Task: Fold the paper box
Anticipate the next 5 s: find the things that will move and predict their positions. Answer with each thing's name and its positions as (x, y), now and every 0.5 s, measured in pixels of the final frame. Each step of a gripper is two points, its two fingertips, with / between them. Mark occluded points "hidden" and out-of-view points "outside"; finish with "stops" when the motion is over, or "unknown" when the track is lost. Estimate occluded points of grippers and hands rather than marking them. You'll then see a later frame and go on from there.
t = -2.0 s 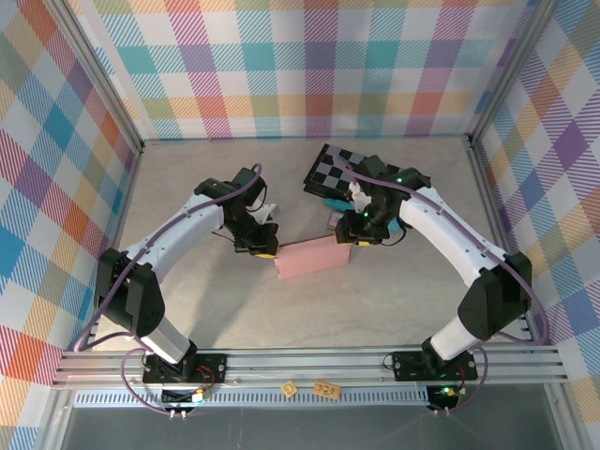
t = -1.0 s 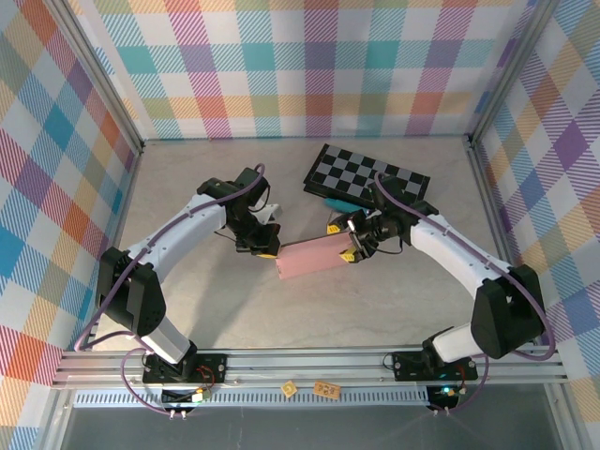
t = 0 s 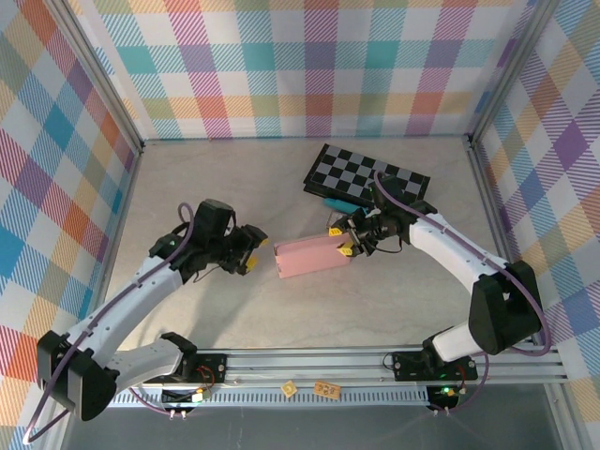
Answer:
robot's left gripper: (257, 258)/(266, 242) (275, 259)/(279, 238) (281, 255)/(283, 242) (281, 257)/(282, 248) (282, 256)/(282, 249) (282, 255)/(282, 250) (282, 256)/(283, 250) (282, 253)/(283, 251) (282, 252)/(282, 251) (283, 258)/(284, 246) (277, 257)/(281, 240)
robot's right gripper: (331, 235)/(338, 247) (331, 235)/(337, 247) (331, 236)/(337, 247) (331, 237)/(340, 252) (347, 228)/(356, 246) (351, 238)/(356, 249) (352, 245)/(357, 253) (351, 243)/(356, 251) (352, 242)/(357, 250) (346, 238)/(357, 255) (329, 230)/(339, 256)

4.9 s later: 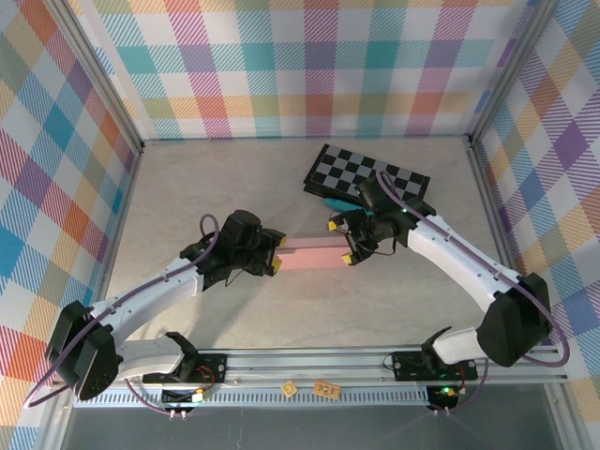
pink paper box: (314, 253) (314, 253) (310, 252) (294, 239) (276, 223) (272, 234) (271, 243) stops
robot's left gripper: (279, 259)/(284, 241) (250, 220)/(259, 209) (241, 227)/(251, 221) (238, 227)/(247, 222) (231, 231)/(241, 226) (228, 233)/(237, 227) (230, 236)/(237, 231) (231, 237)/(240, 231) (208, 228)/(238, 210) (166, 248)/(199, 232) (178, 239)/(209, 230)
robot's right gripper: (332, 231)/(343, 255) (320, 235)/(328, 260) (313, 239)/(319, 254) (308, 238)/(314, 249) (284, 218)/(288, 227) (274, 228)/(278, 236) (280, 235)/(287, 250) (307, 237)/(326, 261) (389, 171)/(424, 186) (418, 240)/(454, 247) (392, 224)/(423, 224)

